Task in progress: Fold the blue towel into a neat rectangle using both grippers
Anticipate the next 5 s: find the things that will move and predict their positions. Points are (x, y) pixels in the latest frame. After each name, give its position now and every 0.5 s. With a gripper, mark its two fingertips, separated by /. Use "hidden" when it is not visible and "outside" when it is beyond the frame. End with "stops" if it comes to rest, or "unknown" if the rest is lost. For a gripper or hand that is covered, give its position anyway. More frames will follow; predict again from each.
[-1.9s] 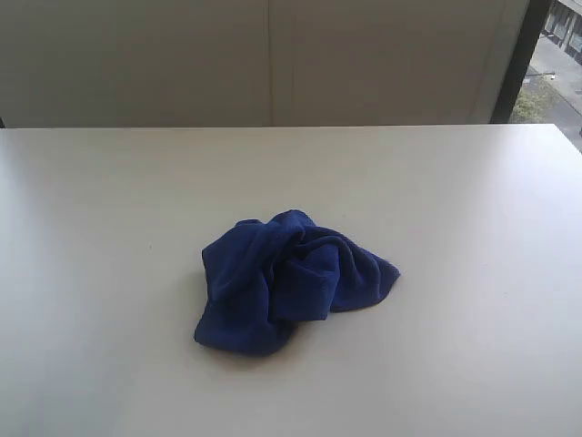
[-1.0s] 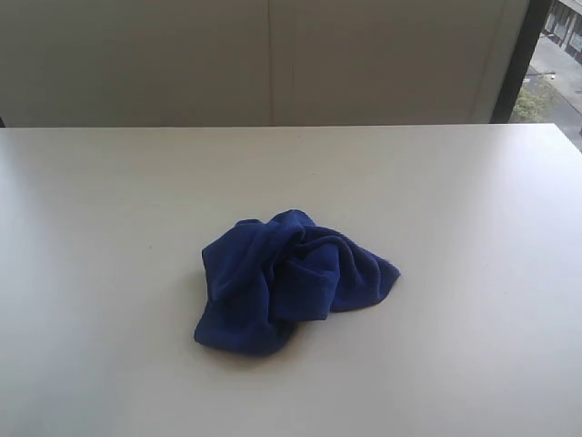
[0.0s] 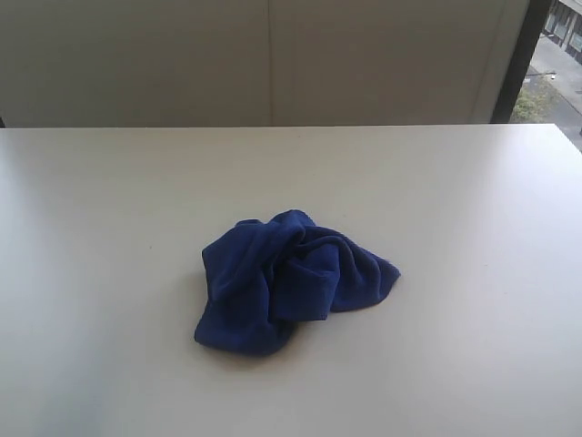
blue towel: (285, 280) (285, 280) (285, 280) (285, 280) (285, 280) (285, 280) (285, 280) (285, 280) (282, 276) (277, 270) (273, 264)
robot's left gripper: outside outside outside (192, 310)/(194, 314) (214, 290)/(222, 330) (203, 285)/(213, 323) (213, 280)/(223, 319) (222, 274)/(233, 311) (214, 259)/(226, 286) (219, 253)/(221, 258) (220, 196)/(222, 201)

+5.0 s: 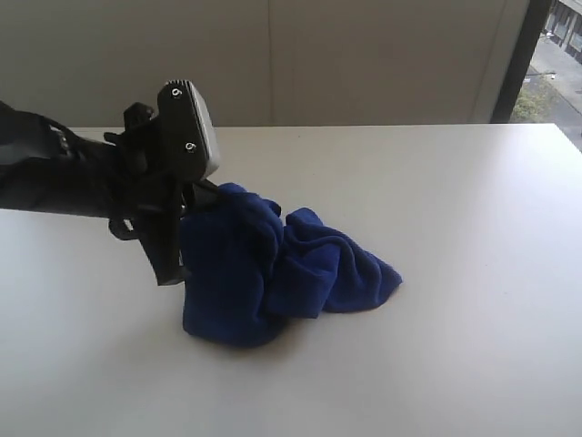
blue towel: (273, 264) (210, 266) (157, 271) (155, 292) (176, 310) (176, 310) (176, 310) (176, 310) (222, 290) (264, 244) (284, 256)
robot's left gripper: (220, 196)/(222, 201) (31, 188)/(32, 195) outside outside (6, 218)/(9, 225) (11, 222)/(14, 228) (13, 223)/(16, 230) (13, 223)/(16, 230) (5, 217)/(7, 224) outside outside
robot's right gripper: outside outside outside outside (360, 215)/(380, 208) (350, 252)/(375, 242) (336, 262)/(356, 251) (346, 257)/(349, 255) (417, 183)/(418, 182) (499, 89)/(500, 88) outside

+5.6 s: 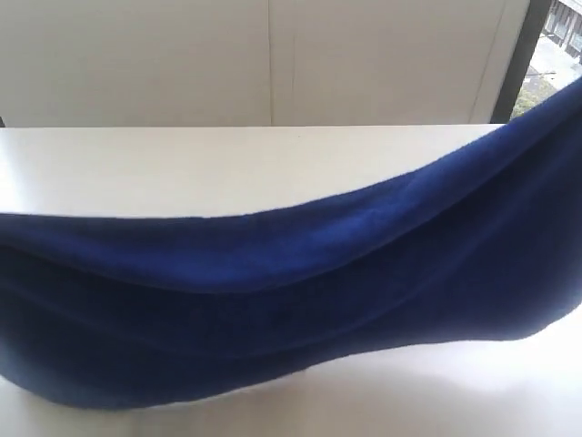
blue towel: (309, 269) (291, 319) (301, 311) (300, 294) (294, 296) (293, 298) (293, 299) (293, 299) (293, 299) (300, 293) (299, 293)
robot's left gripper: outside outside (49, 194)/(51, 200) (66, 195)/(69, 200) (81, 203)/(89, 213) (42, 165)/(73, 196) (16, 137)/(35, 145) (77, 284)/(79, 286) (100, 319)/(102, 321) (119, 289)/(121, 291) (98, 222)/(101, 224)
robot's right gripper: outside outside (556, 163)/(558, 162) (520, 157)/(521, 156) (499, 191)/(508, 186) (510, 172)/(550, 151) (486, 147)/(532, 132) (448, 255)/(459, 251) (445, 297)/(453, 293) (482, 315)/(490, 310) (485, 323)/(494, 318)

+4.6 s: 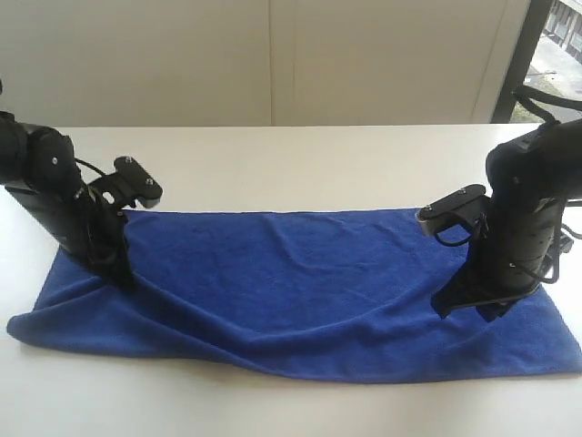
robot's left gripper: (122, 273)/(124, 275) (86, 222)/(88, 224) (37, 274)/(41, 276) (192, 166)/(192, 165) (62, 223)/(62, 222) (2, 305)/(4, 304) outside/(12, 309) outside/(29, 323) (36, 313)/(55, 302) (42, 287)/(60, 277) outside/(18, 337)
robot's right gripper: (485, 318)/(493, 314) (484, 322)/(493, 318) (448, 277)/(458, 274) (432, 277)/(441, 274) (430, 272)/(439, 270) (427, 271)/(436, 269) stops

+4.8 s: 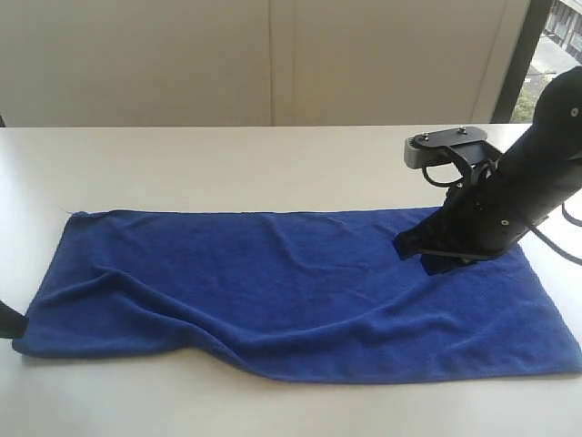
blue towel: (305, 291) (305, 291) (314, 289) (326, 287) (323, 287) (323, 287) (323, 287) (323, 287) (324, 287) (318, 288) (308, 290)
robot's left gripper: outside/(26, 328) (11, 347)/(39, 341) (70, 255)/(72, 252) (65, 220)/(79, 204) (62, 277)/(85, 261) (27, 302)/(59, 290) (66, 289)/(96, 280) (70, 286)/(90, 280) (68, 277)/(85, 273) (59, 305)/(76, 300) (16, 328)/(35, 326)
robot's right gripper: (424, 270)/(433, 268) (423, 270)/(433, 268) (423, 270)/(433, 268) (423, 268)/(432, 265) (423, 267)/(432, 265) (423, 267)/(432, 265) (423, 267)/(432, 265) (423, 267)/(432, 265) (406, 263)/(409, 262) (304, 280)/(304, 280) (300, 277)/(301, 277)

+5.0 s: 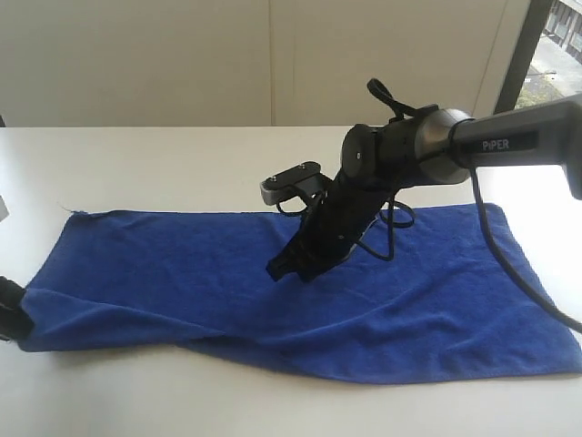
blue towel: (306, 290) (294, 295) (287, 298) (286, 299) (286, 300) (281, 303) stops
robot's left gripper: (12, 333)/(31, 331) outside (41, 351)/(44, 351) outside (21, 367)/(24, 367) outside/(3, 389) outside/(1, 361) (16, 255)/(19, 255) (78, 224)/(80, 224) (83, 226)/(86, 226) (74, 221)/(77, 221)
robot's right gripper: (301, 277)/(301, 277) (307, 279)/(307, 279) (307, 279)/(308, 279) (308, 278)/(309, 278) (308, 278)/(309, 278) (309, 278)/(309, 277) (307, 265)/(307, 265) (369, 225)/(369, 225) (456, 323)/(456, 323) (492, 325)/(493, 325) (502, 364)/(503, 364)

